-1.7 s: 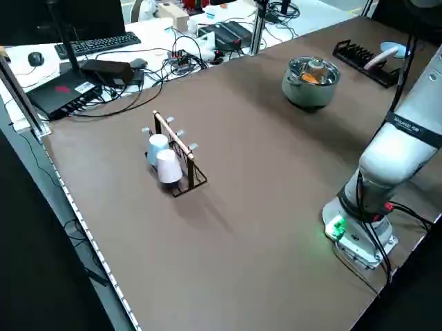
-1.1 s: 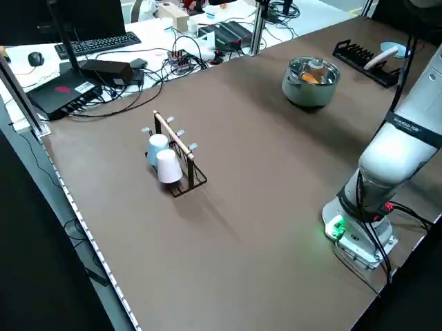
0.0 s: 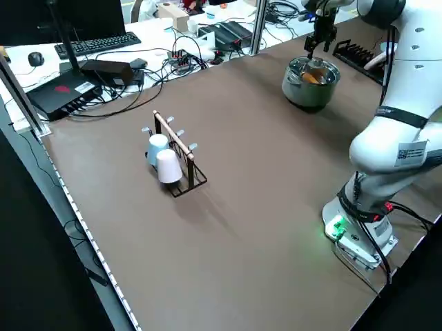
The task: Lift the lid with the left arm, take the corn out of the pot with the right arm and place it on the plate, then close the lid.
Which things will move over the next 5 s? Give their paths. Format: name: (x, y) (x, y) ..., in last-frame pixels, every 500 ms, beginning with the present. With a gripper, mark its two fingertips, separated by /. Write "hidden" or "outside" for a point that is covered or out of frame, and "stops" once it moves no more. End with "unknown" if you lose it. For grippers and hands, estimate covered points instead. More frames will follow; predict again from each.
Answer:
glass pot lid: (314, 70) (314, 70) (314, 70) (314, 70) (314, 70) (315, 69) (311, 64) (297, 49) (271, 48) (259, 48) (255, 48)
left gripper: (309, 57)/(326, 52) (310, 61)/(324, 56) (311, 64)/(322, 61) (312, 65)/(321, 62) (312, 65)/(320, 62) (312, 63)/(321, 61) (309, 58)/(318, 55) (295, 44)/(303, 42) (267, 40)/(277, 38) (254, 38)/(265, 37) (251, 38)/(262, 37)
right gripper: outside outside outside outside outside outside outside (347, 26)/(356, 25) (324, 52)/(334, 52) (312, 72)/(322, 74) (309, 81)/(318, 82)

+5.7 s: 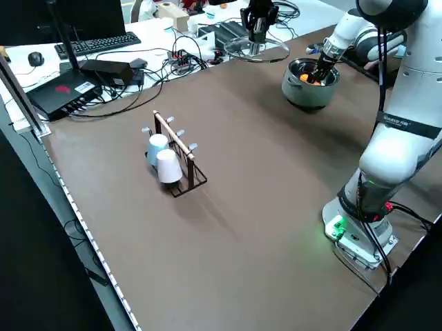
glass pot lid: (257, 48) (259, 48) (262, 48) (285, 51) (308, 55) (317, 60) (316, 66) (315, 69) stops
orange-yellow corn: (310, 81) (314, 67) (318, 53) hidden hidden hidden hidden hidden hidden hidden hidden
left gripper: (252, 39)/(263, 37) (255, 39)/(266, 37) (257, 39)/(268, 37) (281, 43)/(291, 41) (305, 47)/(313, 45) (314, 53)/(323, 51) (314, 59)/(323, 57) (314, 63)/(322, 60) (313, 64)/(321, 61) (307, 59)/(317, 56) (291, 44)/(305, 41)
right gripper: (309, 82)/(316, 81) (312, 70)/(318, 67) (314, 57)/(321, 53) (343, 45)/(350, 42) (372, 34)/(379, 31) (386, 35)/(393, 32) (390, 45)/(397, 42) (391, 48)/(399, 44) (389, 43)/(400, 38) (388, 39)/(401, 34) outside

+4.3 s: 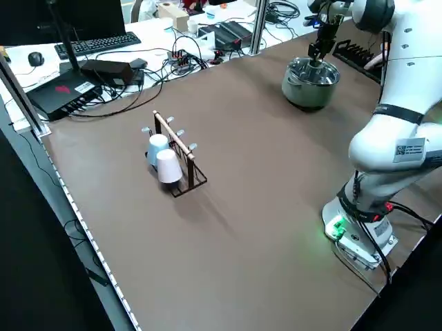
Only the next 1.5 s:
left gripper: (312, 64)/(320, 61) (296, 49)/(309, 46) (280, 34)/(297, 31) (264, 19)/(287, 17)

